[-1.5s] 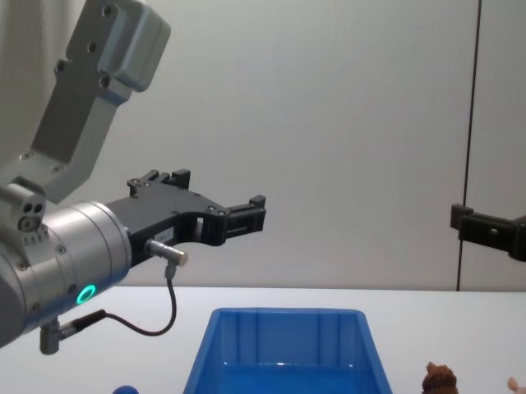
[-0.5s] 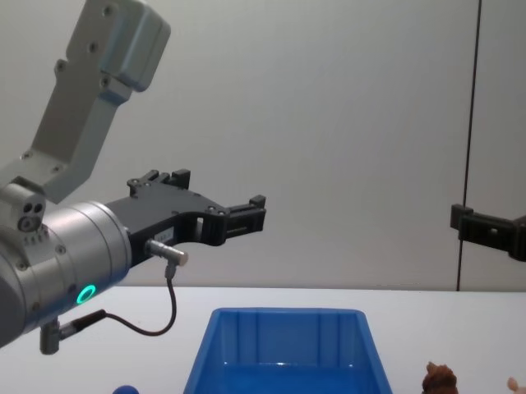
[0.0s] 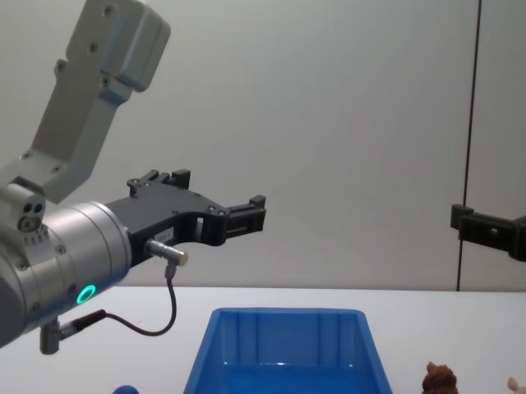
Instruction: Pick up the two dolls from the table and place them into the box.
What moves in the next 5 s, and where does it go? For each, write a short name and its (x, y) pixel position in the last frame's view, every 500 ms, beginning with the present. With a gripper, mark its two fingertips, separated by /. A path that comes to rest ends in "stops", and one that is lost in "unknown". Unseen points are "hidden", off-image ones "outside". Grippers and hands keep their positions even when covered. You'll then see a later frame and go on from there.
pink pig figurine: (517, 387) (518, 388) (518, 390) (518, 390) (515, 389) (513, 387) (509, 384) (505, 351) (477, 311) (407, 291) (314, 358)
right gripper: (457, 218)/(524, 204) (469, 271)/(524, 255) (481, 323)/(524, 307) (491, 365)/(524, 349) outside outside outside (488, 367)/(516, 360) (458, 341)/(487, 332) (391, 321)/(420, 313) (311, 314)/(354, 297)

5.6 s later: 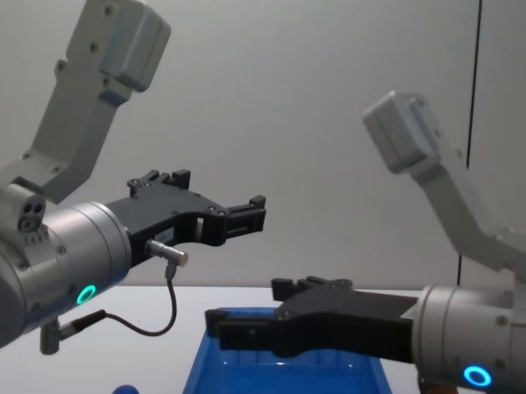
brown lion figurine: (440, 381) (440, 381) (440, 381) (440, 381) (440, 381) (440, 381) (440, 381) (440, 381) (431, 380) (422, 355) (410, 325)
right gripper: (213, 323)/(280, 291) (224, 329)/(292, 298) (286, 330)/(355, 302) (348, 332)/(418, 307) (389, 346)/(465, 326) outside outside outside outside outside (405, 354)/(431, 345)

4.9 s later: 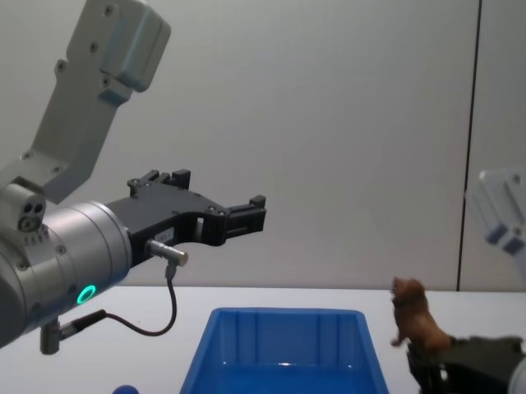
brown lion figurine: (418, 320) (353, 357) (280, 378) (254, 382) stops
left gripper: (260, 211)/(183, 184) (260, 211)/(183, 184) (260, 211)/(183, 184) (260, 211)/(183, 184) (260, 211)/(183, 184) (257, 213)/(181, 186) (240, 227)/(165, 201) (204, 260)/(131, 241) (174, 302)/(103, 289) (157, 342)/(88, 332) (152, 379)/(84, 368)
right gripper: (413, 359)/(437, 350) (354, 325)/(391, 313) (304, 321)/(362, 301) (307, 322)/(378, 299) (365, 316)/(440, 297) (417, 314)/(495, 296) (437, 314)/(517, 296) (443, 314)/(524, 296) stops

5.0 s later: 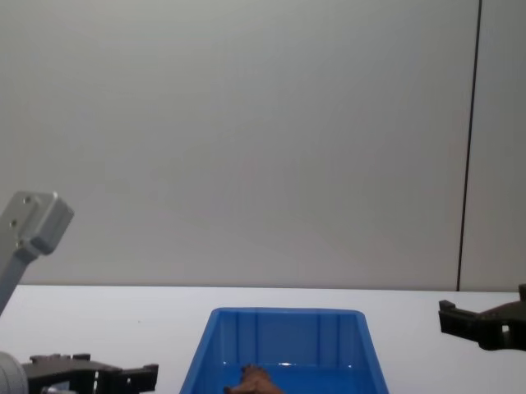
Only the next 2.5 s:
small rounded blue toy: hidden (126, 391) (125, 389) (132, 374) (145, 315) (189, 263)
left gripper: (152, 378)/(83, 366) (148, 392)/(91, 390) (142, 392)/(109, 392) (139, 376)/(114, 371) (148, 305)/(124, 300) (192, 253)/(168, 247)

